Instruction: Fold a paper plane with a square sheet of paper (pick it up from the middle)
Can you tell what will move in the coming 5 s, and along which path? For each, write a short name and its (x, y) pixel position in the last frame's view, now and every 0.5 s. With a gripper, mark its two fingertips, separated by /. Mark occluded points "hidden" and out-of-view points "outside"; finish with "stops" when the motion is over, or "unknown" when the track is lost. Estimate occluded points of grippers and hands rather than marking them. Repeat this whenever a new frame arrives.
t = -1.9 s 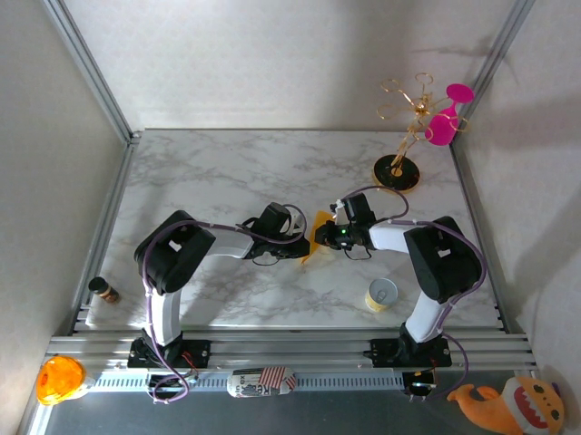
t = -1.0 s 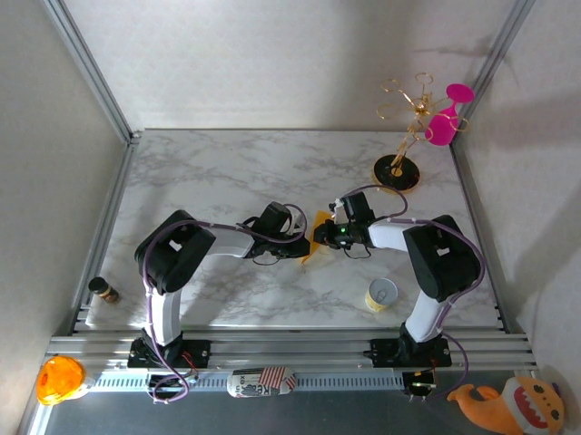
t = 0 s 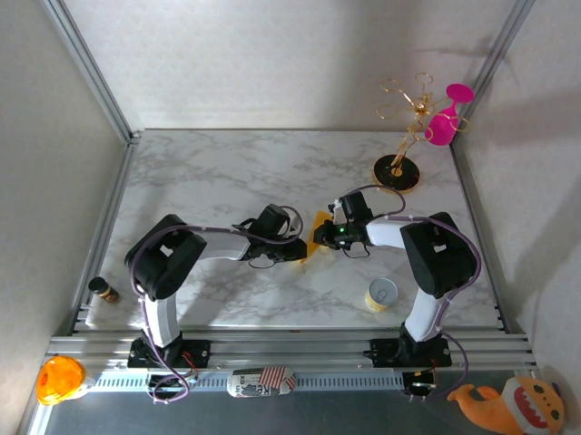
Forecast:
robot's left gripper: (303, 255)/(307, 254) (309, 244)/(312, 243) (313, 253)/(314, 253) (313, 254)/(314, 254) (313, 256)/(314, 256) (308, 262)/(309, 262) (306, 264)/(307, 264) (308, 249)/(308, 249) (308, 254)/(308, 254) (307, 261)/(308, 261) (307, 264)/(307, 264)

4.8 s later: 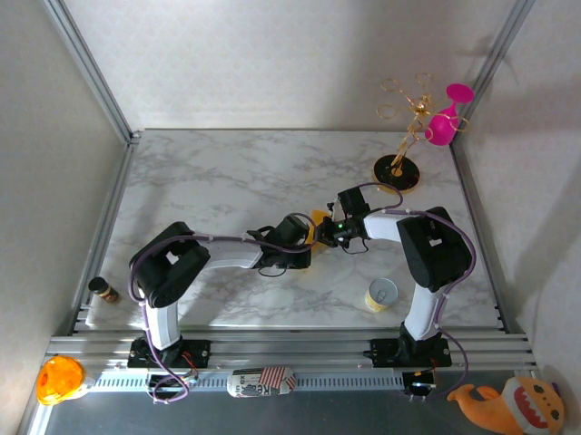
robot's left gripper: (307, 262)/(307, 262) (304, 270)/(305, 270) (308, 248)/(308, 248) (307, 249)/(307, 249) (306, 251)/(306, 251) (306, 251)/(306, 251) (306, 249)/(307, 249) (312, 238)/(312, 238) stops
robot's right gripper: (314, 241)/(315, 242) (313, 240)/(315, 241) (313, 240)/(314, 241) (313, 240)/(314, 241) (315, 231)/(317, 232) (319, 222)/(321, 223) (319, 223)/(321, 223) (318, 224)/(320, 225) (321, 222)/(323, 223) (320, 230)/(321, 230) (319, 228)/(320, 229)

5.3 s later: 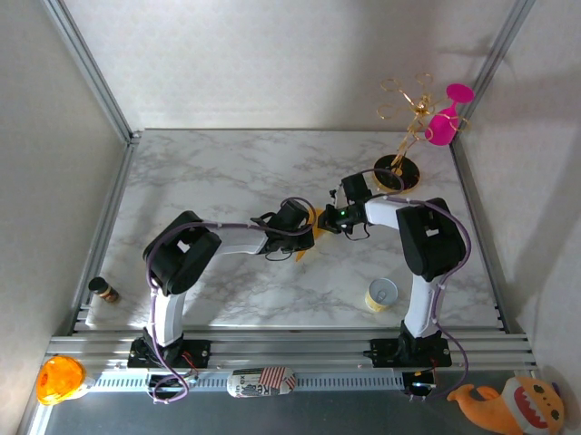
orange folded paper plane: (313, 230) (313, 230) (313, 230) (311, 230) (311, 230) (311, 230) (310, 230) (304, 227) (289, 220) (273, 220) (271, 229)
robot's left gripper: (310, 242)/(310, 242) (310, 242)/(310, 242) (309, 243)/(309, 243) (263, 214)/(282, 207) (215, 227)/(243, 214) (215, 228)/(242, 215) (216, 229)/(243, 215) (216, 231)/(244, 217) (212, 229)/(239, 215) (209, 235)/(227, 219) (244, 238)/(252, 230)
robot's right gripper: (319, 227)/(320, 227) (338, 207)/(339, 207) (343, 199)/(346, 201) (329, 215)/(342, 220) (309, 223)/(328, 228) (304, 224)/(324, 229) (301, 222)/(320, 226) (310, 228)/(321, 231) (313, 226)/(313, 226) (271, 213)/(272, 213) (278, 227)/(279, 227)

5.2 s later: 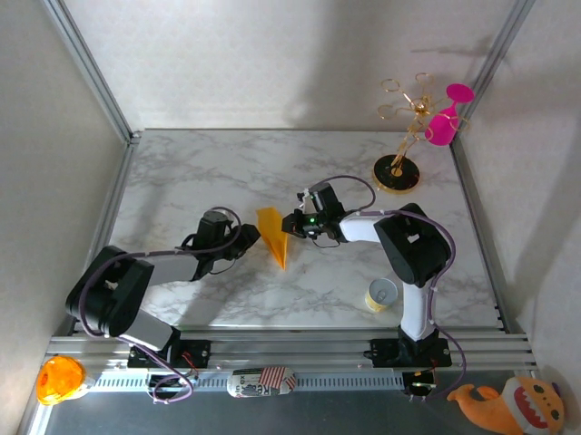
robot's left gripper: (254, 239)/(259, 234) (264, 234)/(266, 232) (265, 232)/(265, 232) (261, 234)/(261, 234) (254, 240)/(255, 239) (266, 234)/(272, 230) (274, 238)/(281, 234) (274, 239)/(283, 234) (276, 244)/(289, 239) (278, 246)/(294, 241) (280, 245)/(288, 243)
robot's right gripper: (281, 228)/(282, 229) (281, 228)/(282, 229) (285, 229)/(289, 231) (291, 232)/(292, 232) stops

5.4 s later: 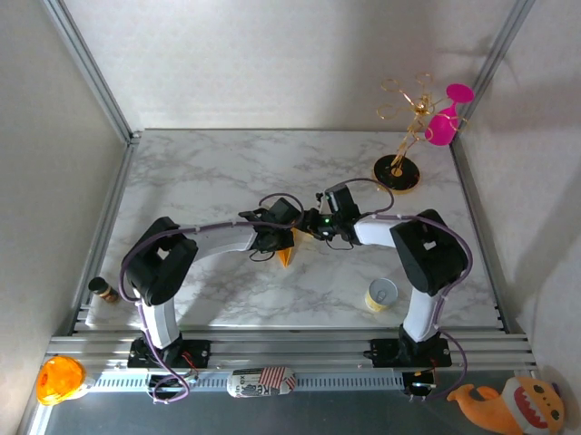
orange folded paper plane: (284, 233) (282, 218) (281, 204) (279, 189) (281, 188) (284, 186) (283, 183) (282, 180) (278, 180) stops
robot's left gripper: (280, 241)/(283, 240) (280, 240)/(286, 239) (281, 234)/(283, 233) (278, 201)/(278, 201) (277, 193)/(281, 193) (273, 194)/(283, 194) (270, 193)/(284, 192) (269, 190)/(285, 188) (270, 189)/(283, 187) (267, 172)/(281, 168) (189, 184)/(221, 168)
robot's right gripper: (295, 225)/(302, 229) (314, 218)/(326, 225) (316, 215)/(333, 223) (319, 212)/(343, 222) (321, 212)/(345, 222) (320, 212)/(345, 222) (320, 214)/(345, 223) (321, 215)/(345, 225) (320, 215)/(345, 225) (322, 210)/(348, 220) (366, 182)/(397, 193)

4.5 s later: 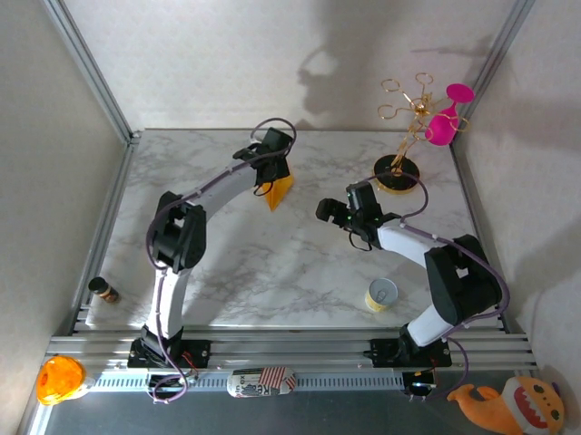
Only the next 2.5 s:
robot's left gripper: (266, 171)/(280, 167) (188, 185)/(219, 169) (142, 227)/(173, 209) (157, 220)/(189, 212) (163, 208)/(194, 201) (163, 209)/(194, 202)
robot's right gripper: (322, 210)/(348, 220) (367, 183)/(398, 193) (407, 204)/(437, 218) (389, 207)/(420, 211) stops

